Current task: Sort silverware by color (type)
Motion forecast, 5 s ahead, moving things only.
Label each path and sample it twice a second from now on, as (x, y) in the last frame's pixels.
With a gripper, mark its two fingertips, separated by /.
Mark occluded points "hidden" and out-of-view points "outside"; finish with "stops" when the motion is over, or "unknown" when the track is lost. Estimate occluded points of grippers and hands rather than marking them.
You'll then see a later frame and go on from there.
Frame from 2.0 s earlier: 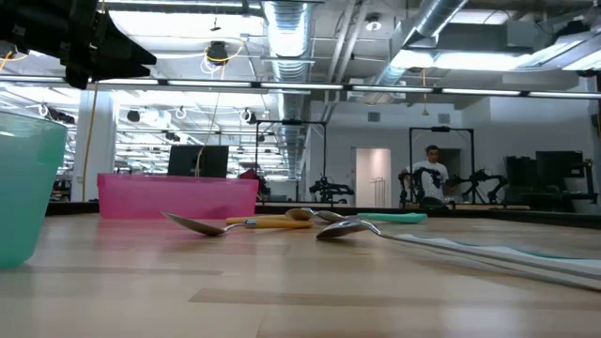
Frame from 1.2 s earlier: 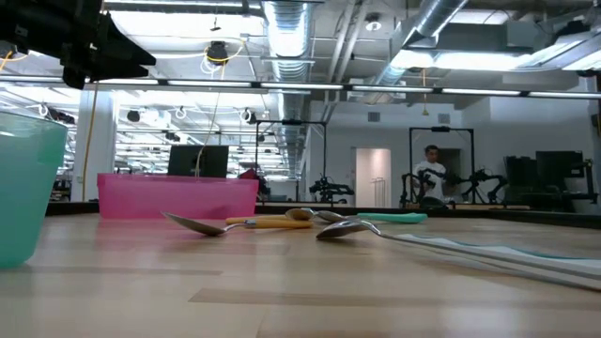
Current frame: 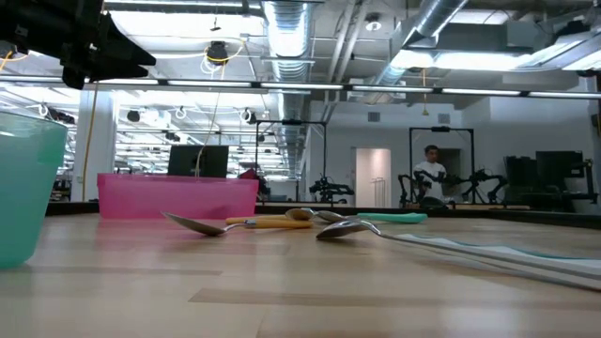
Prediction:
robot's right gripper: outside outside outside outside outside outside outside outside/(531, 25) (355, 26)/(342, 35) (281, 49)/(273, 53) (262, 100)/(251, 100)

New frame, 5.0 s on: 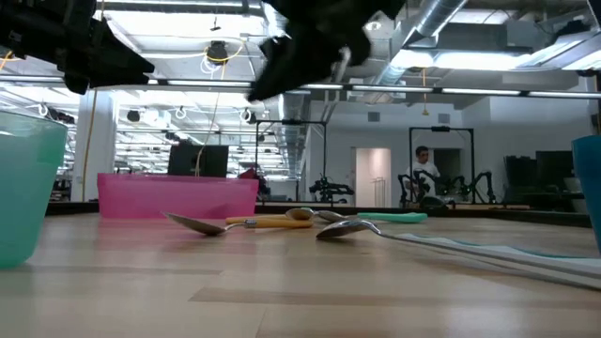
robot's right gripper: (262, 100)/(251, 100) (257, 164)/(242, 161) (270, 181)/(253, 178) (285, 226)/(268, 220) (314, 232)/(296, 226) (327, 233)/(315, 229) (324, 228)/(319, 226) (329, 225)/(328, 225) (291, 201)/(282, 197) (265, 198)/(256, 192) (275, 234)/(263, 226)

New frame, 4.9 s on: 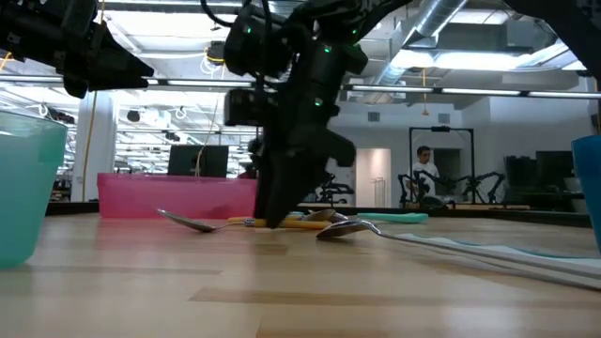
yellow-handled spoon: (244, 223) (246, 224) (249, 224) (258, 223) (263, 223) (269, 222) (273, 222) (273, 222) (273, 222) (273, 222) (279, 222)
robot's right gripper: (271, 231)/(260, 223) (297, 238)/(285, 232) (335, 239)/(330, 236) (338, 229)/(334, 227) (321, 195)/(320, 195) (292, 190)/(292, 189) (267, 204)/(273, 203) (262, 205)/(270, 205) (259, 212)/(268, 212) (270, 233)/(277, 230) (287, 232)/(289, 231)

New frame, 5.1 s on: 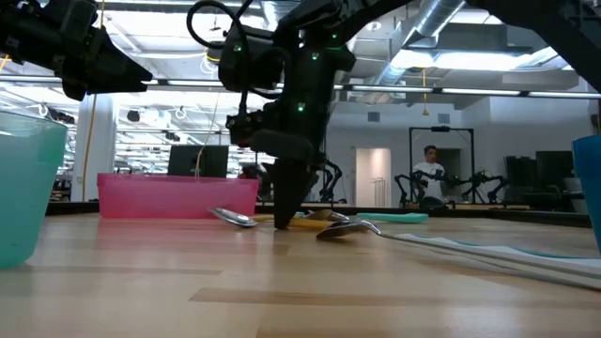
yellow-handled spoon: (281, 222) (286, 184) (254, 143) (219, 121) (202, 103) (203, 97) (199, 113) (199, 144) (199, 154) (202, 174) (203, 179)
robot's right gripper: (289, 230)/(291, 228) (282, 188)/(283, 188) (249, 142)/(250, 143) (210, 122)/(212, 122) (192, 96)/(196, 97) (196, 94)/(199, 94) (192, 102)/(195, 103) (190, 135)/(193, 135) (192, 147)/(195, 147) (197, 170)/(200, 170) (199, 177)/(202, 177)

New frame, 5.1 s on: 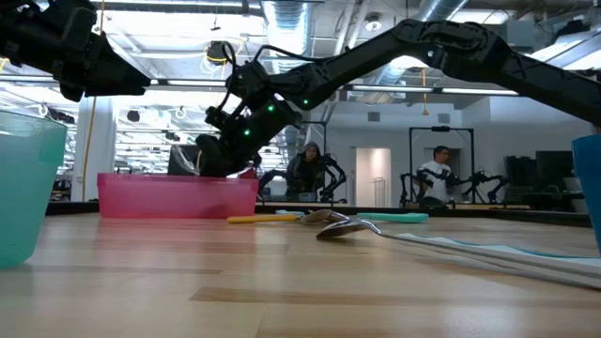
teal-handled spoon: (365, 217) (365, 217) (365, 217) (365, 217) (365, 217) (365, 217) (365, 217) (365, 217) (365, 217) (370, 218) (380, 219)
robot's right gripper: (200, 177)/(203, 177) (201, 178)/(206, 178) (200, 177)/(210, 177) (219, 134)/(228, 136) (310, 54)/(315, 56) (384, 38)/(387, 42) (408, 112)/(409, 113) (364, 151)/(368, 153) (357, 188)/(359, 187) (371, 229)/(372, 225) (388, 238)/(389, 235)

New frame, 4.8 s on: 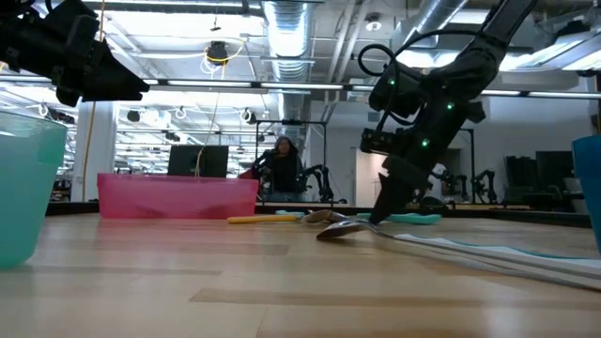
yellow-handled spoon: (284, 219) (296, 217) stops
teal-handled spoon: (374, 218) (390, 220) (384, 214) (340, 159) (296, 103) (278, 24) (270, 5) hidden hidden hidden hidden
robot's right gripper: (383, 236)/(385, 232) (394, 241)/(395, 239) (368, 218)/(368, 217) (329, 182)/(330, 182) (272, 98)/(274, 101) outside/(259, 2) outside outside outside outside outside

